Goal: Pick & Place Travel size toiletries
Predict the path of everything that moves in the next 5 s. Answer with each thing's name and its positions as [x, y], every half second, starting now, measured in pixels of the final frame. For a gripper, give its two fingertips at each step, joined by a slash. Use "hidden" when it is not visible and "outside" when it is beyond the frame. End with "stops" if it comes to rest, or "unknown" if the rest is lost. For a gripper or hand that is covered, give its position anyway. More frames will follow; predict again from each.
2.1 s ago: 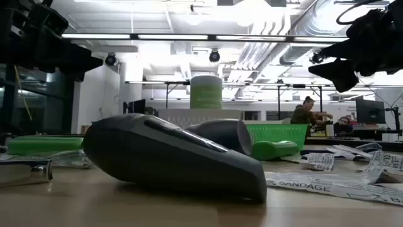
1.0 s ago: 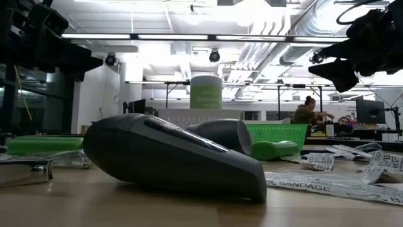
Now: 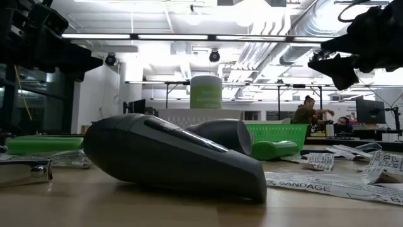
robot's right gripper: [319, 50]/[308, 67] [330, 44]/[314, 66] [330, 72]/[315, 89] [326, 92]/[306, 102] [306, 136]/[286, 135] [298, 159]/[278, 153] [299, 152]/[277, 144] [298, 150]/[276, 141] [294, 150]/[278, 144] [293, 149]/[282, 145] [296, 150]/[276, 143]

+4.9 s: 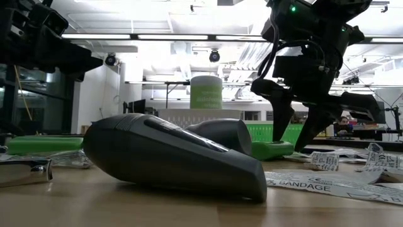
green toiletry tube: [271, 150] [268, 150] [268, 150] [269, 150] [269, 145] [267, 127] [265, 100] [263, 94] [252, 95] [251, 108] [260, 116]
robot's right gripper: [297, 151]/[277, 143] [290, 149]/[274, 143] [295, 155]/[275, 148] [295, 161]/[281, 157] [292, 154]/[283, 150] [289, 127]/[281, 124] [286, 92]/[280, 88] [281, 80]/[276, 76] [257, 79]/[252, 76] [258, 102]/[252, 100] [272, 106]/[266, 105]

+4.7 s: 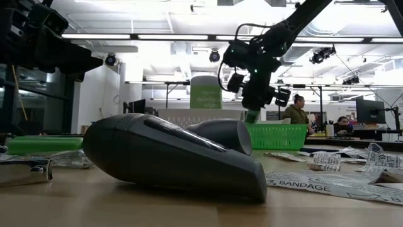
green toiletry tube: [253, 115] [265, 117] [268, 118] [268, 118] [268, 118] [269, 123] [269, 127] [270, 128] stops
robot's right gripper: [262, 105]/[256, 104] [275, 107]/[269, 106] [278, 108]/[272, 107] [275, 108]/[269, 107] [276, 108]/[270, 107] [277, 112]/[271, 112] [279, 116]/[273, 116] [279, 117]/[273, 116] [282, 118]/[270, 117] [284, 112]/[271, 110] [282, 83]/[274, 75]

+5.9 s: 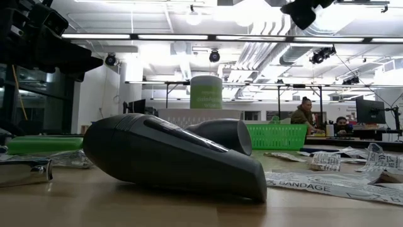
robot's right gripper: outside/[279, 11] [289, 5]/[277, 21] [306, 26]/[292, 41] [300, 21]/[285, 42] outside/[306, 21] outside outside outside outside [388, 122]/[402, 131] outside

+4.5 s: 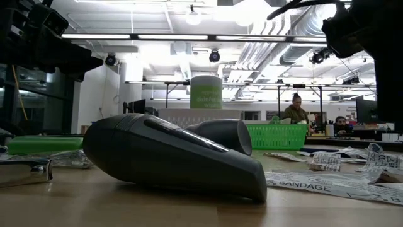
robot's right gripper: [388, 122]/[402, 131] outside outside outside outside outside outside outside outside outside outside

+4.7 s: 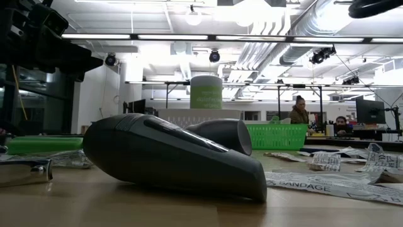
green toiletry tube: hidden hidden hidden [349, 61] [267, 66] [269, 94] [270, 109] [272, 119] [272, 121] [274, 122] [276, 123]
robot's right gripper: outside outside outside [382, 68]/[374, 69] [284, 61]/[279, 57] [282, 81]/[277, 79] [278, 98]/[273, 98] [280, 97]/[274, 96] [283, 99]/[277, 98] [283, 101]/[280, 101] [283, 96]/[277, 94]

